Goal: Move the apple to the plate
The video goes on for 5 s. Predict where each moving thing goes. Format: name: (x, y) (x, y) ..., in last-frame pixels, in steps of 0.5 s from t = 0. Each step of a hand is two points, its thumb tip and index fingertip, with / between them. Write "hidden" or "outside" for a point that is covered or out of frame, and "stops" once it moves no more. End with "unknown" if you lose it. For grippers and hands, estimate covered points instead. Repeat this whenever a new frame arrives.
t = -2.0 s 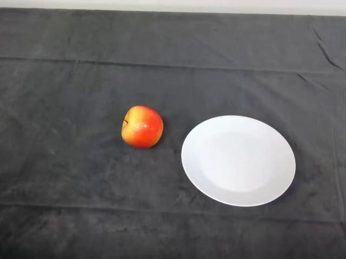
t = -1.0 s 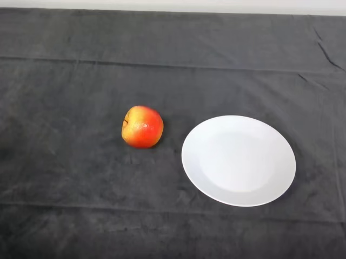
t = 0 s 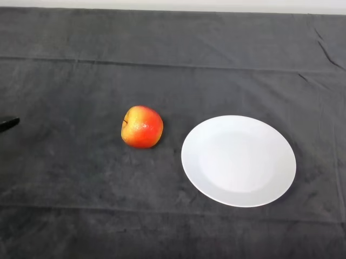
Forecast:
red and yellow apple: (142, 127) (142, 127) (142, 127) (142, 127) (142, 127) (142, 127) (141, 128) (146, 131) (152, 129) (165, 115) (201, 97)
left robot hand: (19, 120)/(0, 46) (45, 117)/(0, 38) (83, 125)/(0, 37) (111, 133)/(39, 38) (142, 143)/(94, 36) (163, 161)/(137, 49) (162, 180)/(148, 71) (159, 176)/(150, 72) (161, 152)/(170, 106) (173, 141)/(183, 93) (206, 128)/(225, 72)

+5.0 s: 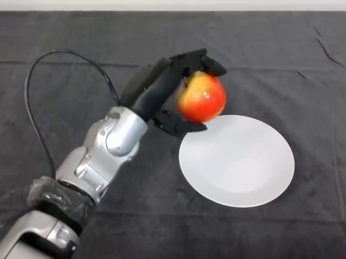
red and yellow apple: (201, 97) (217, 124) (225, 156) (229, 159) (227, 148) (232, 153) (233, 150) (233, 149) (232, 152) (231, 152) (232, 149)
left robot hand: (206, 128)/(225, 72) (221, 155)/(246, 102) (228, 186)/(254, 138) (231, 194)/(261, 122) (216, 181)/(248, 75) (175, 131)/(174, 8) (127, 85)/(81, 0) (59, 49)/(0, 0) outside outside outside

